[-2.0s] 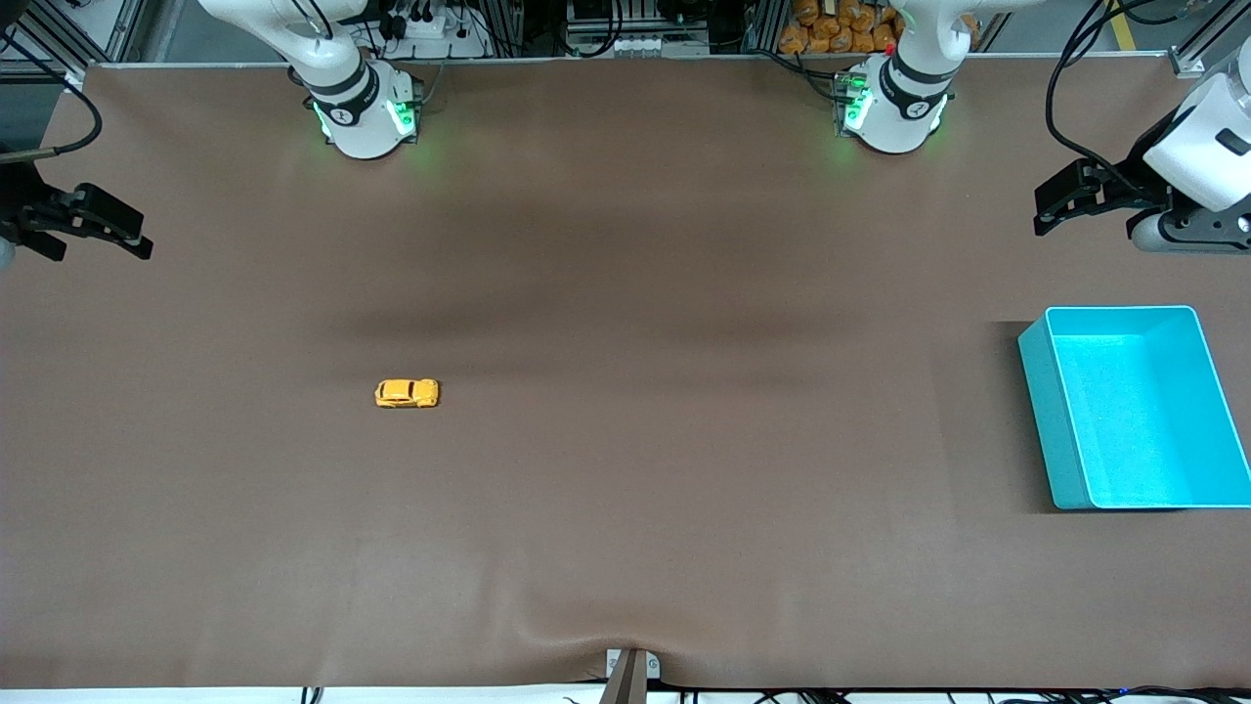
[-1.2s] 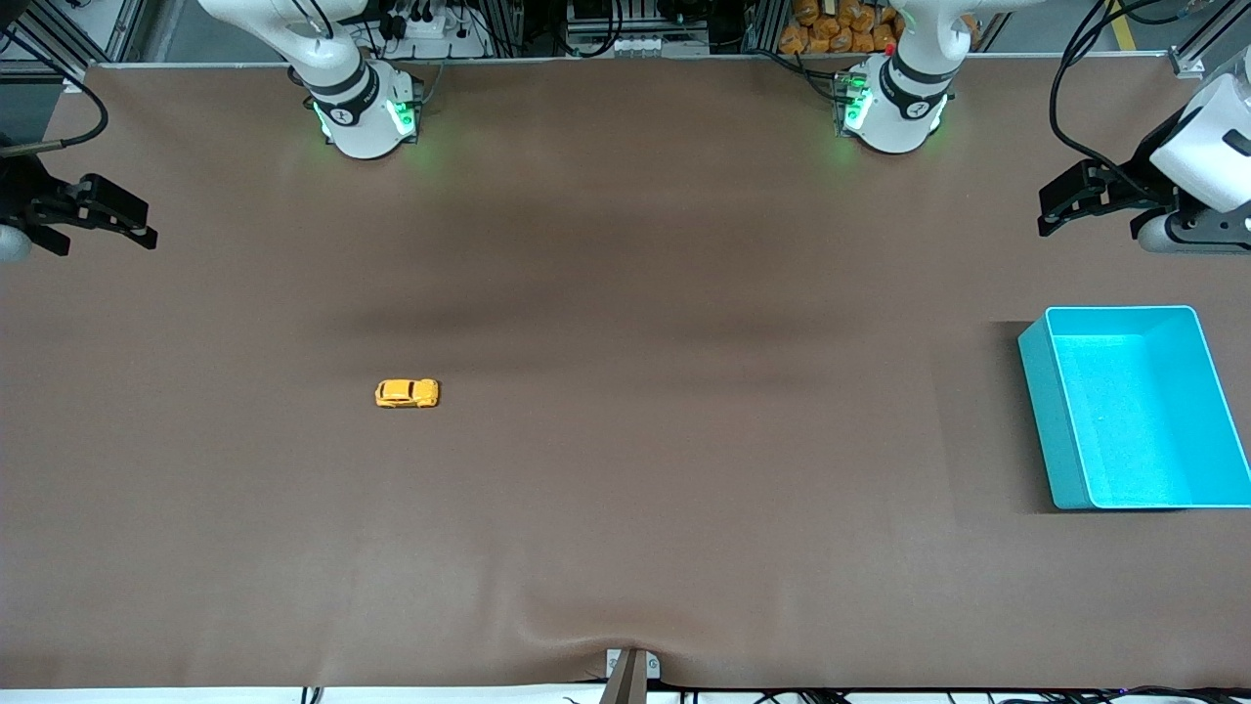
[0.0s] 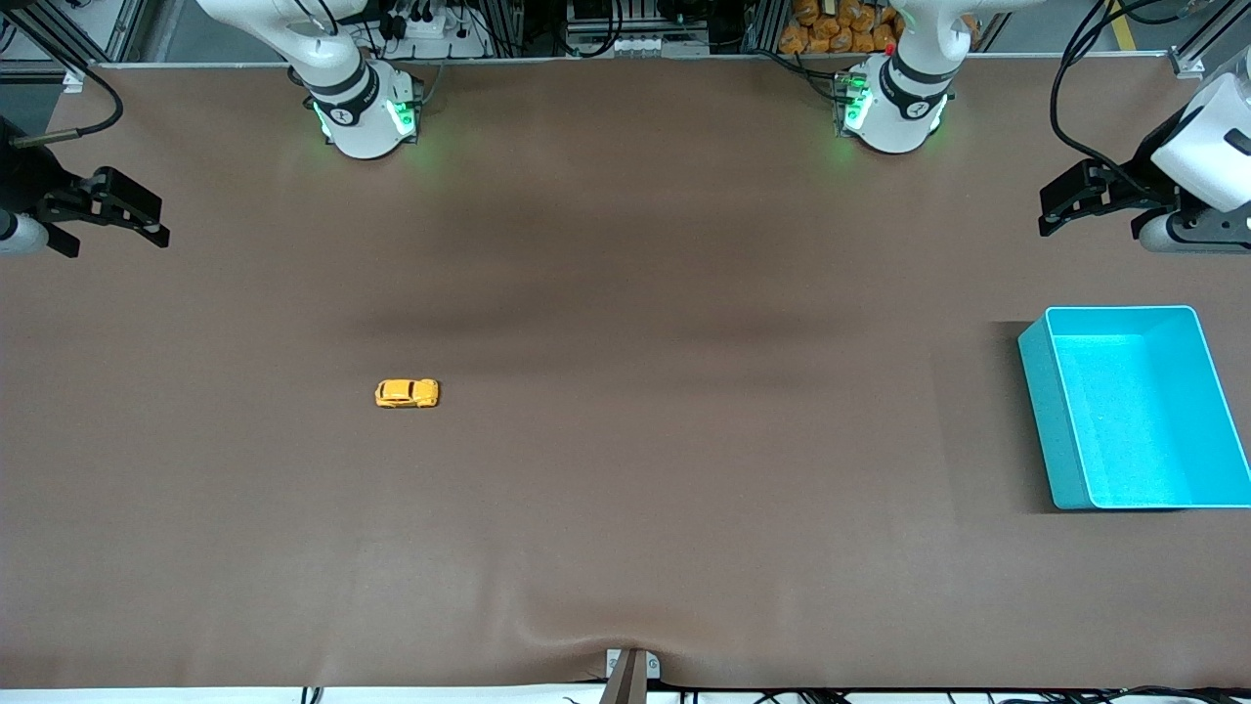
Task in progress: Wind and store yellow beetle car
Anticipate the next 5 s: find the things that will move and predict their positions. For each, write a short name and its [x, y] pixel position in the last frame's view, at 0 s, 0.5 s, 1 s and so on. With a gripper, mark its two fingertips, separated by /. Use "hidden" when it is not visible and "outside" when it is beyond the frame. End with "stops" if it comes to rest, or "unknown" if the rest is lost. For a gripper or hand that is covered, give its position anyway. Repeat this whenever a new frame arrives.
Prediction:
robot's right gripper: [80, 250]/[164, 240] [81, 250]/[164, 240] [76, 249]/[160, 239] [76, 249]/[160, 239] [77, 249]/[160, 239] [80, 249]/[164, 237] [82, 248]/[166, 236] [117, 246]/[202, 227] [231, 230]/[309, 193] [329, 316]/[379, 266] [368, 394]/[387, 339]

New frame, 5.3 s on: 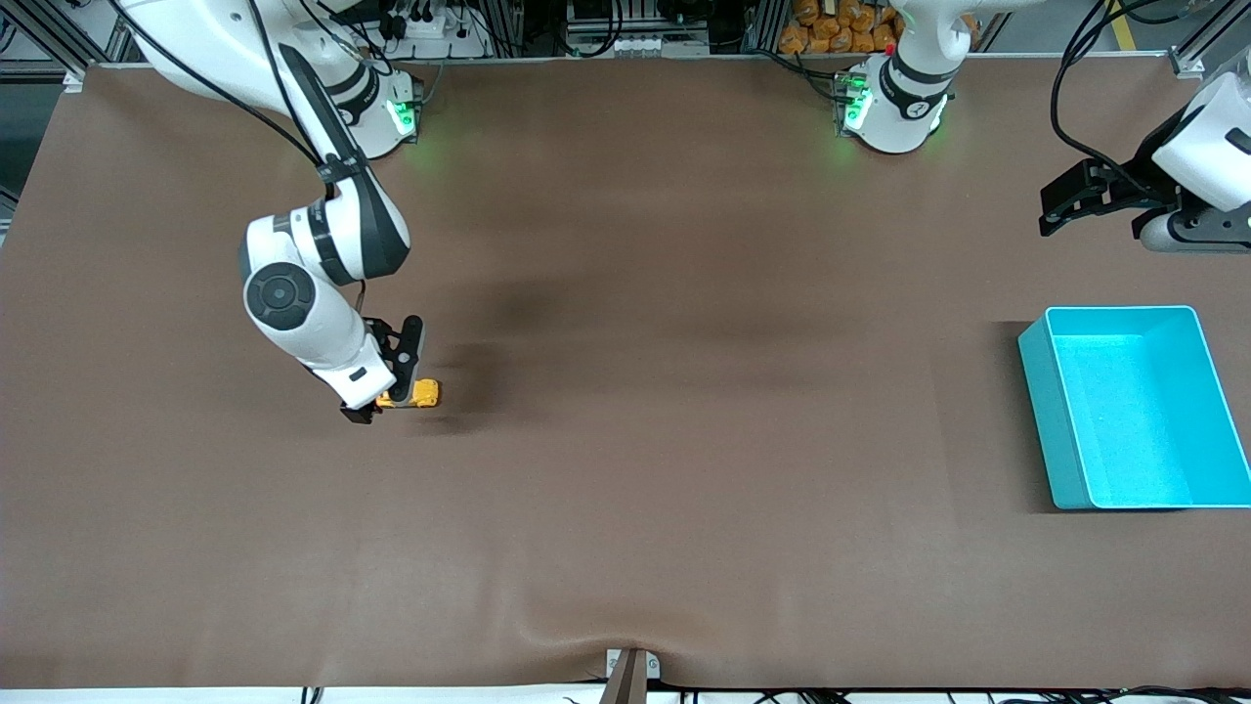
yellow beetle toy car: [407, 393] [407, 393] [407, 393] [407, 393] [400, 395] [367, 397] [307, 398] [248, 399] [236, 398] stops
robot's right gripper: [375, 409]/[387, 356] [391, 415]/[397, 367] [402, 414]/[403, 381] [403, 409]/[404, 386] [400, 410]/[401, 386] [368, 412]/[371, 388] [303, 415]/[306, 392] [237, 410]/[242, 388] [219, 407]/[226, 385] [213, 407]/[219, 385] [203, 411]/[211, 369]

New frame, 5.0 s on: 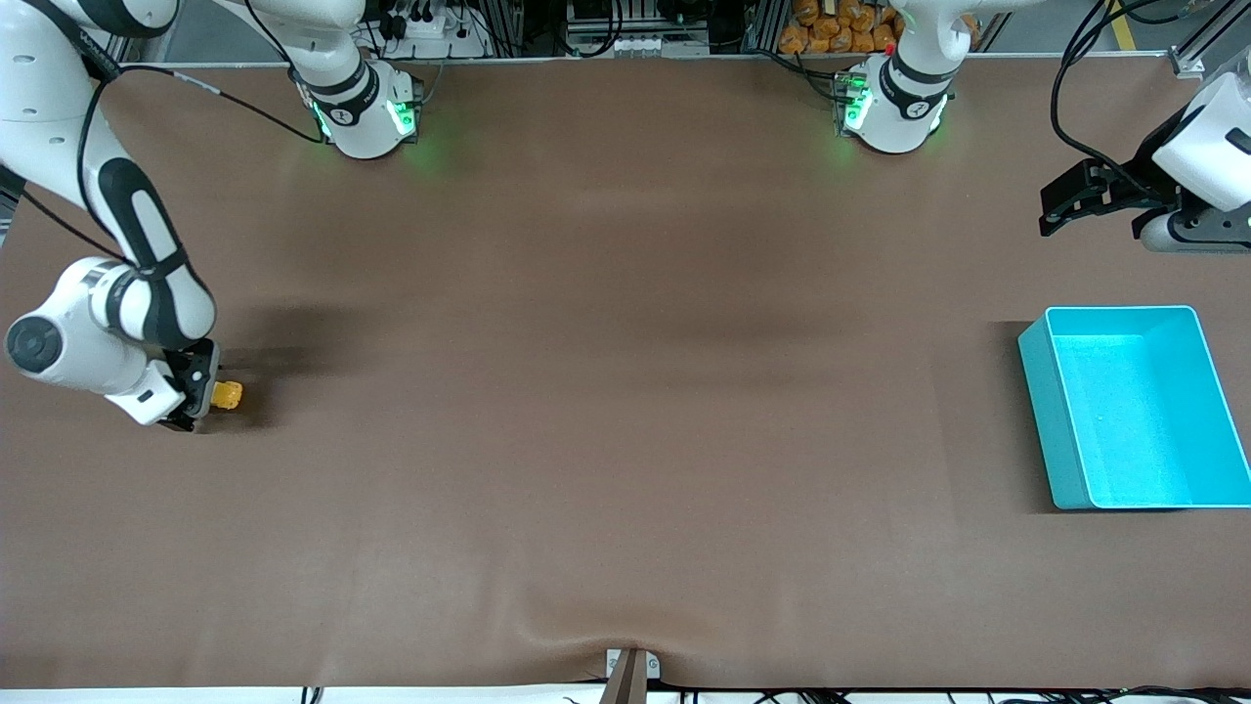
yellow beetle toy car: [213, 395] [511, 406] [809, 416] [929, 408] [968, 401] stops
robot's left gripper: [1047, 228]/[1131, 231] [1047, 228]/[1131, 231] [1047, 228]/[1131, 231] [1047, 228]/[1131, 231] [1047, 228]/[1132, 231] [1051, 229]/[1135, 231] [1032, 284]/[1111, 286] [1030, 368]/[1095, 363] [1018, 379]/[1081, 370] [1005, 383]/[1063, 366] [987, 383]/[1033, 355]
robot's right gripper: [203, 410]/[212, 370] [164, 419]/[169, 368] [130, 413]/[138, 358] [79, 402]/[89, 340] [15, 392]/[43, 324] [15, 387]/[56, 319] outside/[50, 295] [6, 338]/[88, 298] [37, 287]/[123, 274] [84, 250]/[165, 244] [108, 238]/[188, 235]

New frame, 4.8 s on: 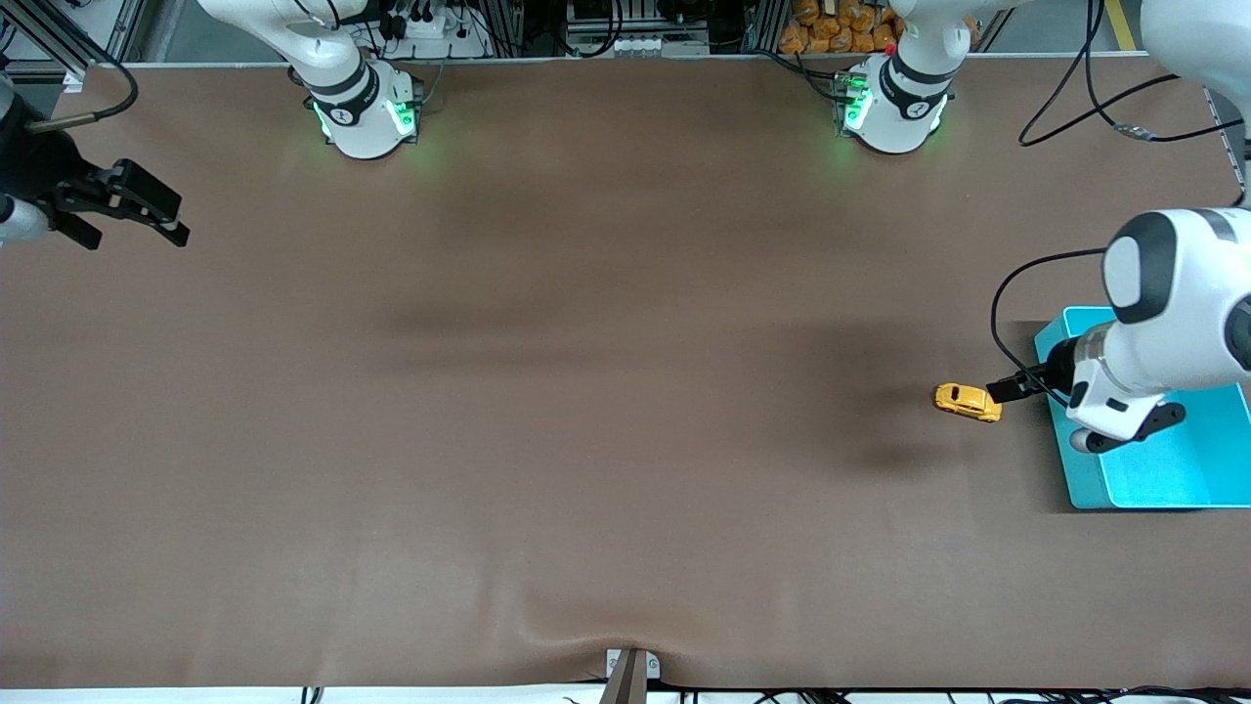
yellow beetle toy car: [968, 401] [968, 401] [968, 401] [968, 401] [968, 401] [968, 401] [983, 403] [1044, 403] [1113, 401] [1154, 398] [1148, 395]
robot's left gripper: [992, 390]/[1046, 368] [981, 385]/[1018, 349] [980, 406]/[994, 359] [995, 415]/[995, 366] [976, 418]/[978, 370] [959, 414]/[962, 380] [968, 417]/[970, 392] [1036, 407]/[1048, 382] [1126, 404]/[1147, 387] [1135, 389]/[1162, 383] [1131, 388]/[1158, 385]
robot's right gripper: [101, 242]/[182, 239] [122, 234]/[203, 228] [91, 240]/[176, 238] [69, 244]/[157, 241] stops

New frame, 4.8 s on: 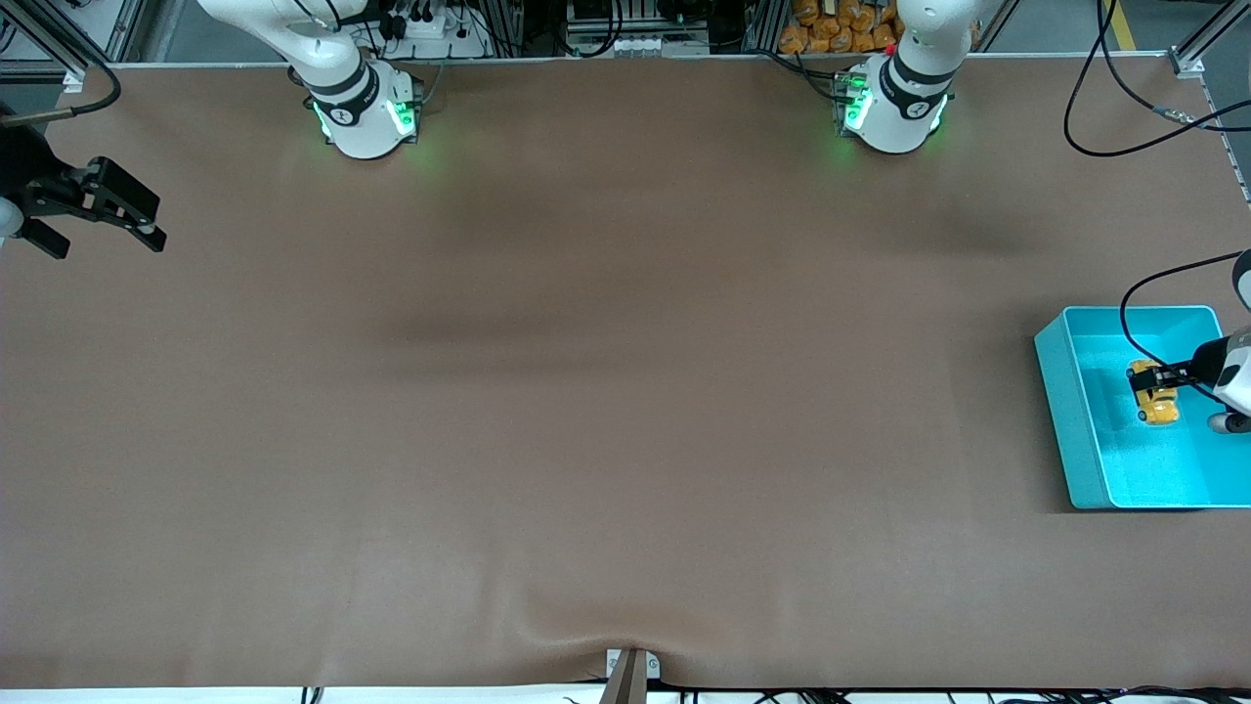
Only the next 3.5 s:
yellow beetle toy car: [1153, 393] [1138, 399] [1130, 405] stops
robot's left gripper: [1134, 386]/[1162, 382] [1120, 393]/[1146, 389] [1124, 401]/[1177, 394] [1139, 381]/[1201, 377] [1065, 348]/[1133, 341] [1060, 277]/[1135, 269] [1060, 257]/[1139, 254] [1069, 246]/[1152, 245]

